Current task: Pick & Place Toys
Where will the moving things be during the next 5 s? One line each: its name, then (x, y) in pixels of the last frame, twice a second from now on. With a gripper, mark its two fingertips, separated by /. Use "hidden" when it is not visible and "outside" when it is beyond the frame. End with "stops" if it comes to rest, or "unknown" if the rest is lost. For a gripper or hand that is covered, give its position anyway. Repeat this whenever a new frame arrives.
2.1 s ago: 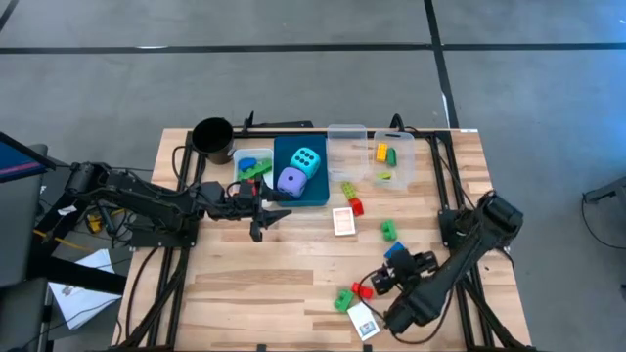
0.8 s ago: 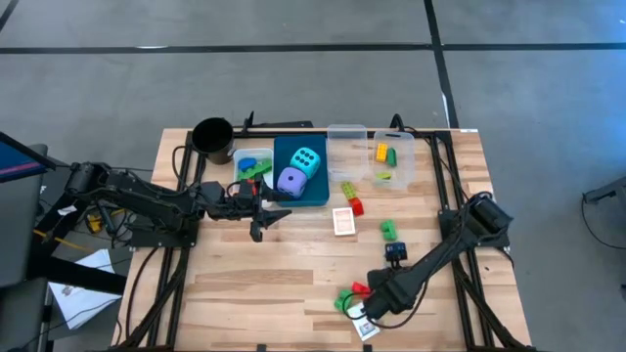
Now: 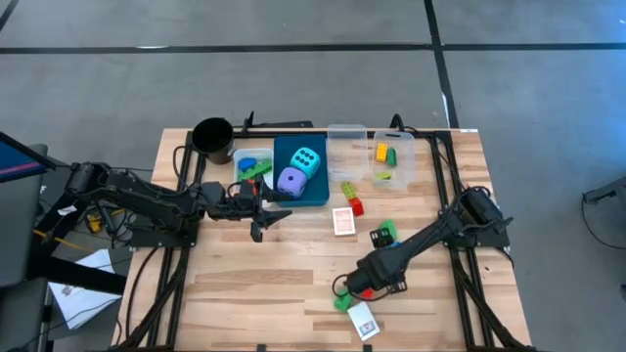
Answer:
blue brick: (394, 251) hidden (394, 251) (395, 251) (395, 250) (396, 249) hidden hidden hidden (334, 245) (341, 229)
robot's left gripper: (293, 198)/(293, 211) (293, 198)/(293, 212) (293, 198)/(293, 212) (293, 198)/(293, 212) (293, 198)/(293, 212) (293, 198)/(293, 212) (293, 198)/(293, 212) (293, 198)/(293, 212) (293, 206)/(292, 220) (292, 215)/(291, 229) (289, 233)/(285, 248)
robot's right gripper: (393, 267)/(387, 246) (389, 266)/(381, 247) (394, 264)/(386, 244) (396, 263)/(387, 244) (393, 262)/(384, 245) (392, 258)/(386, 246) (388, 261)/(386, 253) (363, 267)/(363, 258) (347, 274)/(351, 265) (330, 255)/(336, 247) (335, 233)/(342, 226)

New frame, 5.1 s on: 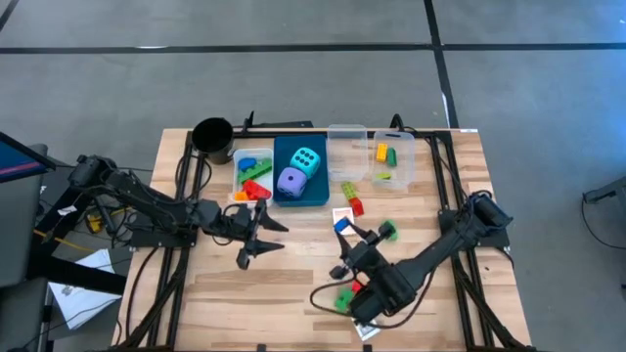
blue brick: (342, 225) (361, 174) (393, 137) (408, 142) (402, 154) (397, 163) stops
robot's left gripper: (289, 231)/(285, 246) (289, 217)/(288, 232) (290, 203)/(291, 218) (290, 190)/(292, 204) (290, 191)/(293, 204) (290, 193)/(293, 206) (290, 191)/(293, 205) (290, 192)/(293, 206) (290, 193)/(293, 206) (290, 196)/(293, 209) (290, 198)/(292, 211)
robot's right gripper: (336, 226)/(344, 219) (348, 172)/(357, 168) (402, 129)/(411, 129) (398, 140)/(407, 139) (375, 148)/(396, 142) (354, 191)/(371, 182) (346, 213)/(362, 205) (340, 215)/(357, 208) (343, 208)/(356, 203) (346, 210)/(353, 207) (350, 205)/(357, 201)

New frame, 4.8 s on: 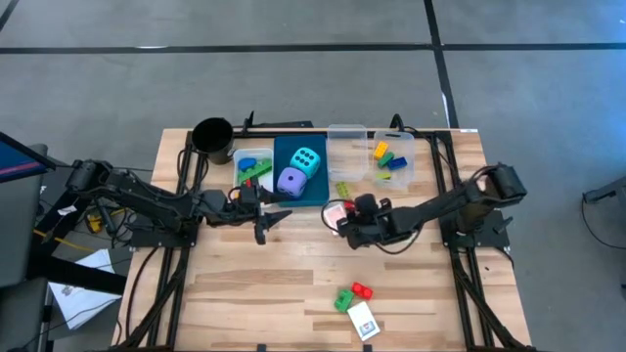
red brick: (350, 205) (375, 186) (393, 168) (384, 171) stops
robot's right gripper: (347, 209)/(354, 206) (372, 190)/(379, 187) (389, 173)/(398, 170) (387, 166)/(408, 162) (370, 196)/(388, 188) (376, 235)/(394, 227) (379, 239)/(398, 233) (384, 235)/(399, 231) (384, 233)/(395, 230) (382, 234)/(393, 232) (378, 236)/(386, 236)

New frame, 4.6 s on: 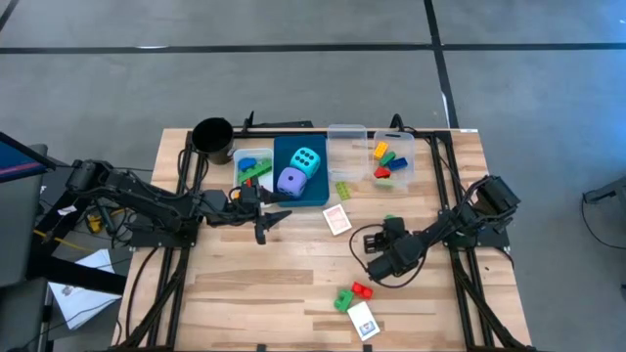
robot's right gripper: (382, 234)/(392, 233) (376, 236)/(384, 236) (372, 233)/(380, 233) (364, 223)/(371, 223) (366, 229)/(374, 229) (378, 234)/(384, 234) (375, 248)/(380, 247) (375, 251)/(388, 250) (385, 238)/(402, 239) (384, 228)/(400, 229) (382, 224)/(398, 225)

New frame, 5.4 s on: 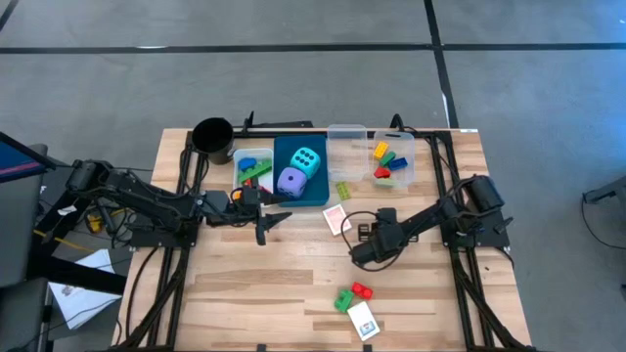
green brick: hidden hidden (342, 247) (330, 232) (321, 225) (320, 226) (318, 223) (315, 221) (314, 219) (303, 200) (270, 175)
robot's left gripper: (290, 199)/(292, 212) (290, 197)/(293, 211) (291, 198)/(293, 208) (295, 207)/(296, 217) (304, 215)/(302, 225) (313, 215)/(312, 230) (316, 215)/(315, 231) (315, 211)/(316, 224) (316, 213)/(316, 225) (306, 196)/(310, 207) (256, 169)/(266, 176)
robot's right gripper: (385, 227)/(393, 227) (377, 225)/(385, 224) (344, 253)/(349, 245) (333, 237)/(336, 229) (324, 231)/(327, 222) (323, 231)/(325, 222) (322, 228)/(324, 219) (318, 225)/(319, 216) (316, 227)/(319, 215) (311, 235)/(321, 212) (317, 245)/(332, 224)

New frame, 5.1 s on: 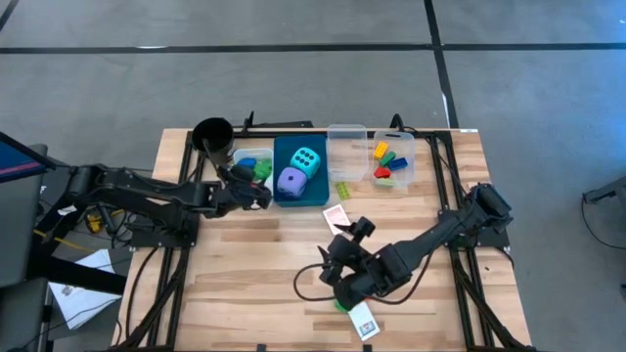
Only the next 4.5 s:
green brick: (262, 170) (255, 182) (248, 192) stops
robot's left gripper: (254, 167)/(267, 176) (274, 180)/(286, 194) (309, 246)/(304, 268) (325, 225)/(328, 249) (287, 195)/(292, 219) (265, 189)/(269, 212) stops
robot's right gripper: (319, 246)/(334, 226) (326, 257)/(340, 236) (332, 264)/(345, 243) (355, 230)/(375, 216) (353, 189)/(372, 181) (338, 185)/(356, 178) (338, 188)/(355, 182) (338, 191)/(355, 186) (341, 195)/(358, 188) (342, 204)/(357, 199)

